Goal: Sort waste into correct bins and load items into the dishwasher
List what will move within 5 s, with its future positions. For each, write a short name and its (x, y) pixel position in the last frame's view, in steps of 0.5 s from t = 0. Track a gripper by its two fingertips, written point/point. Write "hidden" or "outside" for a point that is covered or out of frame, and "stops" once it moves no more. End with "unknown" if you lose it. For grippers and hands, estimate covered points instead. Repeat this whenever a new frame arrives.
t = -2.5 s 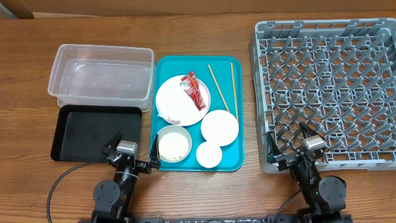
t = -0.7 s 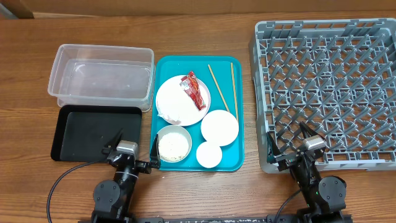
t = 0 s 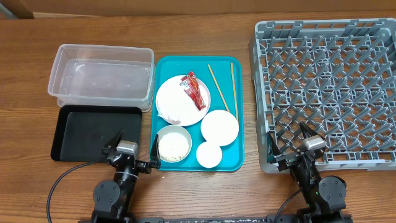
white cup: (209, 154) (209, 154) (209, 154) (209, 154) (209, 154) (209, 154) (209, 154) (209, 152) (209, 142) (210, 118) (210, 115)
robot's left gripper: (124, 130)/(157, 136) (124, 130)/(157, 136) (124, 130)/(157, 136) (122, 129)/(155, 134) (139, 125)/(170, 141) (148, 114)/(177, 127) (182, 131)/(207, 139) (193, 149)/(204, 152) (198, 137)/(198, 137) (197, 111)/(197, 111) (200, 112)/(200, 112)
robot's right gripper: (268, 132)/(300, 122) (268, 132)/(300, 122) (268, 132)/(300, 122) (268, 132)/(300, 122) (262, 137)/(291, 122) (274, 132)/(306, 121) (264, 117)/(295, 112) (264, 114)/(294, 115) (264, 114)/(294, 115) (236, 121)/(255, 105) (212, 125)/(220, 110)

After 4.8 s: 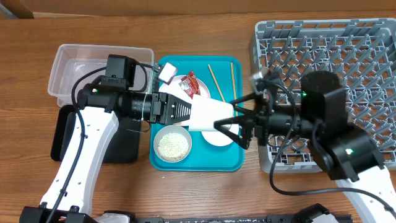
white cup: (210, 115) (209, 115) (207, 115) (248, 112) (294, 141) (289, 144) (285, 146) stops
grey bowl: (173, 144) (173, 144) (173, 144) (173, 144) (173, 144) (173, 144) (173, 144) (173, 144) (173, 144) (170, 142) (163, 139)
white rice: (173, 146) (173, 146) (173, 146) (173, 146) (173, 146) (173, 146) (173, 146) (173, 146) (173, 146) (170, 145) (164, 142)
robot's left gripper: (200, 112)/(200, 112) (201, 111)/(201, 111) (201, 110)/(200, 111) (196, 114)/(202, 114) (194, 114)/(202, 115) (189, 118)/(200, 118) (177, 139)/(195, 141) (184, 142)/(190, 143) (179, 145)/(189, 145) (189, 147)/(197, 148) (189, 145)/(190, 145)
robot's right gripper: (214, 125)/(226, 105) (209, 132)/(220, 109) (211, 128)/(218, 112) (261, 119)/(276, 115) (291, 144)/(312, 152) (282, 140)/(312, 152) (272, 104)/(297, 109) (269, 110)/(294, 114) stops

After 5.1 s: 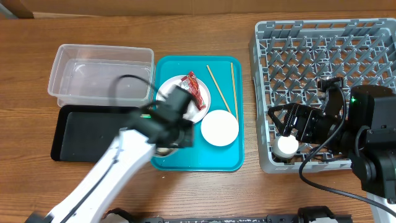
grey bowl: (162, 139) (124, 129) (132, 123) (125, 122) (121, 121) (126, 123) (156, 139) (173, 144) stops
white rice: (162, 142) (120, 134) (116, 136) stops
robot's left gripper: (183, 138)/(183, 138) (133, 120)/(134, 120) (129, 112)/(129, 112) (116, 110)/(116, 110) (118, 113)/(118, 113) (135, 120)/(135, 120) (181, 139)/(181, 140) (185, 147)/(194, 148) (170, 106)/(191, 107) (172, 116)/(174, 116) (143, 80)/(144, 80)

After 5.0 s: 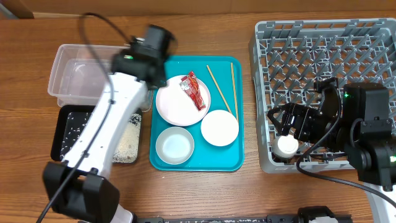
red wrapper: (193, 90) (193, 90) (193, 90) (198, 104) (197, 104) (190, 103) (154, 94) (108, 90) hidden hidden hidden
robot's left gripper: (143, 80)/(144, 80) (142, 76)/(162, 73) (187, 91)/(199, 90) (190, 95)/(190, 95) (190, 79)/(206, 83) (201, 101)/(201, 101) (142, 68)/(142, 68) (112, 82)/(143, 74) (116, 97)/(158, 103) (113, 102)/(157, 109) (89, 80)/(136, 85)

